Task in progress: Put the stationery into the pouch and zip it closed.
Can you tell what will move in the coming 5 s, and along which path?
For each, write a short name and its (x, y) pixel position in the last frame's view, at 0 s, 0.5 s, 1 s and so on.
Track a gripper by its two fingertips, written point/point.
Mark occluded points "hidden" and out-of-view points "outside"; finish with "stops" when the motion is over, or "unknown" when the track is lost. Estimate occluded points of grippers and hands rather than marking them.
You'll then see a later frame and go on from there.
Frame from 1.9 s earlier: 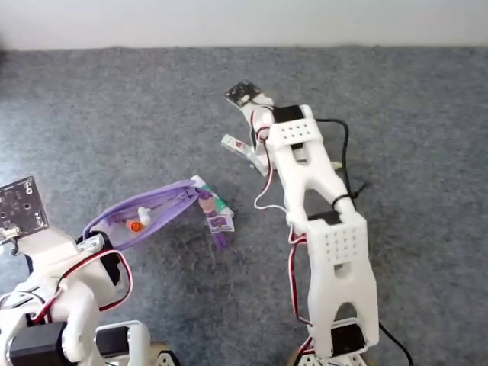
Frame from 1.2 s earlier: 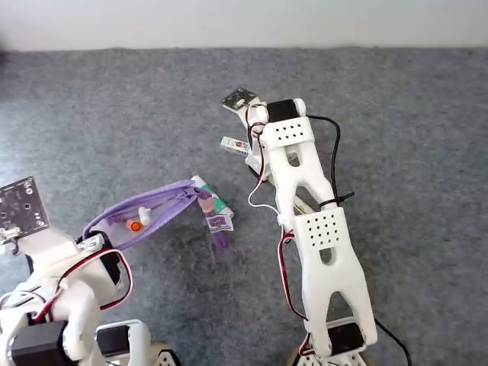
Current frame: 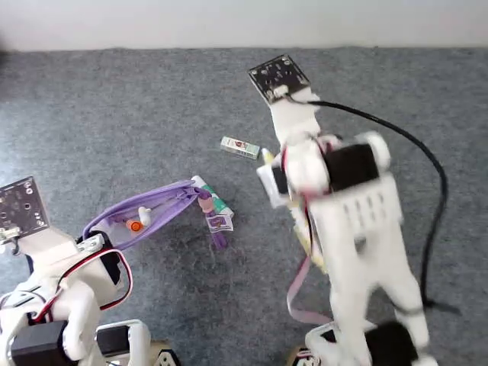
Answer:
purple mesh zipper pouch: (140, 213) (139, 214) (137, 212) (138, 213) (138, 213) (138, 213) (138, 212) (138, 211) (138, 210) (135, 210) (130, 210)
pale yellow pen: (296, 213) (227, 205) (160, 147) (167, 165) (173, 183) (178, 198) (173, 200) (166, 203) (151, 210) (143, 213) (140, 213)
orange-capped pen: (134, 226) (134, 225) (133, 221) (134, 221) (134, 221) (134, 221) (128, 223) (125, 224) (121, 225) (117, 226) (113, 226)
white pen: (144, 216) (144, 215) (145, 214) (145, 214) (145, 214) (145, 215) (141, 216) (138, 217) (135, 217) (131, 218) (127, 218)
right gripper: (271, 179)/(282, 174) (206, 175)/(225, 168) (143, 120)/(166, 113) (152, 148)/(170, 139) (160, 175)/(175, 165) (174, 193)/(186, 181) (214, 170)/(223, 162) (202, 183)/(210, 177) (175, 205)/(184, 197) (206, 184)/(218, 175) (248, 156)/(267, 145)

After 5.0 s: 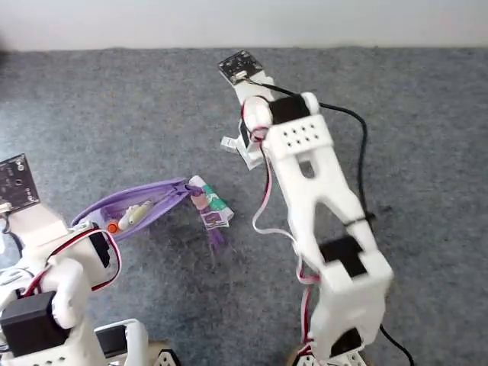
small pale green eraser box: (240, 148) hidden hidden (236, 161) hidden (257, 192) (248, 189) (201, 182) (128, 174) (110, 179) (111, 183)
right gripper: (248, 156)/(267, 145) (233, 160)/(254, 145) (237, 168)/(256, 149) (246, 183)/(262, 162) (261, 200)/(273, 182) (251, 199)/(262, 186) (237, 193)/(250, 181) (186, 187)/(204, 173) (110, 182)/(136, 165) (96, 190)/(122, 170) (99, 192)/(121, 171)

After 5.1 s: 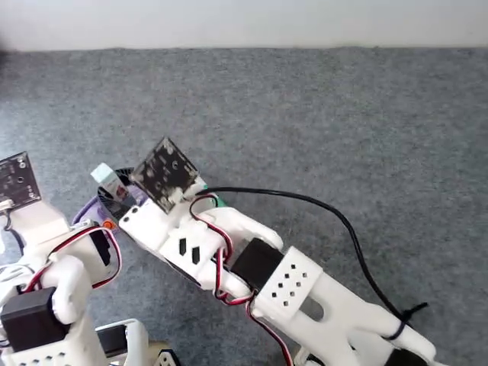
purple mesh zipper pouch: (130, 208) (129, 209) (129, 210) (129, 211) (127, 210) (125, 209) (125, 209) (125, 209) (125, 209) (125, 209) (121, 203)
pale yellow pen: hidden hidden hidden (127, 218) (123, 217) (118, 217) (117, 217) (117, 217) (117, 217) (117, 217) hidden
small pale green eraser box: (111, 184) (122, 191) (132, 199) (140, 205) (136, 207) (133, 209) (133, 210) (133, 210) (133, 210) (133, 210) hidden
green and white glue stick: (212, 197) (212, 197) (212, 197) (212, 197) (212, 197) (212, 197) (212, 197) (215, 198) (220, 191) (219, 200) (196, 193)
orange-capped pen: (108, 224) (107, 224) (107, 225) (105, 225) (103, 228) (100, 230) (100, 230) (100, 230) (100, 230) (100, 230) hidden
white pen: hidden hidden hidden (119, 218) (114, 219) (109, 221) (108, 221) (108, 221) (108, 221) (108, 221) hidden
left gripper: (88, 223)/(94, 226) (88, 222)/(94, 225) (88, 222)/(94, 225) (87, 222)/(93, 225) (85, 225)/(91, 228) (83, 227)/(89, 231) (82, 228)/(88, 231) (82, 228)/(88, 231) (82, 228)/(88, 231) (82, 228)/(88, 231) (78, 218)/(84, 221)
right gripper: (100, 191)/(120, 171) (111, 200)/(131, 180) (123, 208)/(142, 189) (139, 212)/(158, 194) (172, 203)/(191, 187) (205, 194)/(225, 180) (193, 198)/(216, 184) (199, 194)/(216, 184) (206, 180)/(220, 172) (198, 183)/(216, 173) (172, 172)/(195, 159)

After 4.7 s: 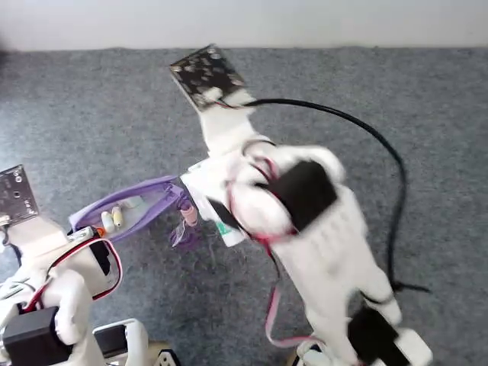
purple mesh zipper pouch: (125, 209) (119, 198) (113, 188) (113, 186) (113, 185) (113, 184) (114, 184) (114, 184) (114, 184) (115, 184) (124, 183)
green and white glue stick: (216, 209) (183, 182) (150, 155) (132, 133) (122, 149) (114, 176) (104, 196) (104, 196) (104, 196) (106, 196) (112, 196)
left gripper: (82, 228)/(88, 231) (75, 211)/(82, 214) (69, 194)/(75, 197) (67, 192)/(73, 195) (67, 191)/(73, 194) (68, 191)/(74, 194) (68, 191)/(74, 194) (68, 191)/(74, 194) (68, 191)/(74, 194) (69, 189)/(79, 191) (72, 184)/(103, 178)
right gripper: (192, 191)/(211, 178) (159, 159)/(183, 146) (127, 128)/(156, 114) (106, 112)/(133, 97) (106, 123)/(136, 103) (112, 142)/(145, 115) (143, 153)/(168, 130) (175, 181)/(199, 162) (158, 178)/(178, 162) (159, 176)/(176, 165) (171, 188)/(187, 177)

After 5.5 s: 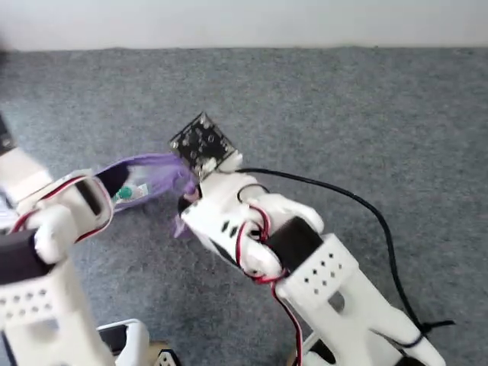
purple mesh zipper pouch: (132, 182) (168, 169) (194, 166) (203, 161) (224, 148) (232, 139) (235, 138) (236, 134) (233, 126) (236, 125) (236, 124)
green and white glue stick: (118, 196) hidden hidden hidden hidden (192, 165) hidden hidden hidden hidden hidden
left gripper: (75, 178)/(127, 165) (130, 140)/(195, 137) (163, 133)/(229, 138) (176, 129)/(247, 135) (196, 115)/(263, 122) (151, 136)/(221, 145) (172, 180)/(235, 200) (192, 155)/(242, 176) (201, 140)/(239, 153) (212, 141)/(239, 157) (219, 139)/(239, 147)
right gripper: (182, 199)/(197, 188) (203, 222)/(219, 214) (217, 206)/(237, 199) (222, 193)/(245, 186) (236, 174)/(257, 169) (243, 164)/(262, 158) (243, 160)/(262, 151) (243, 161)/(262, 153) (243, 161)/(262, 153) (245, 159)/(263, 151) (252, 152)/(270, 144)

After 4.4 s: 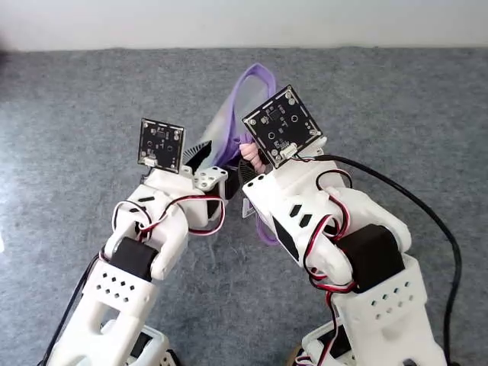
purple mesh zipper pouch: (236, 125) (236, 124) (237, 123) (238, 126) (236, 125) (234, 123) (222, 136) (210, 137) (205, 132) (196, 128) (206, 130)
orange-capped pen: hidden hidden (218, 132) (220, 134) (219, 134) (217, 135) (213, 140) (205, 139) hidden hidden (203, 136)
left gripper: (211, 141)/(239, 159) (218, 139)/(239, 149) (223, 140)/(241, 143) (228, 148)/(249, 153) (228, 150)/(244, 154) (223, 154)/(234, 155) (203, 169)/(217, 170) (189, 168)/(203, 169) (183, 165)/(195, 167) (177, 161)/(189, 164) (183, 162)/(194, 166)
right gripper: (243, 161)/(262, 153) (251, 154)/(269, 146) (258, 144)/(276, 136) (264, 124)/(281, 117) (266, 111)/(282, 105) (268, 102)/(281, 95) (279, 90)/(288, 86) (266, 151)/(285, 140) (224, 164)/(240, 154) (197, 167)/(211, 159) (205, 178)/(223, 167)

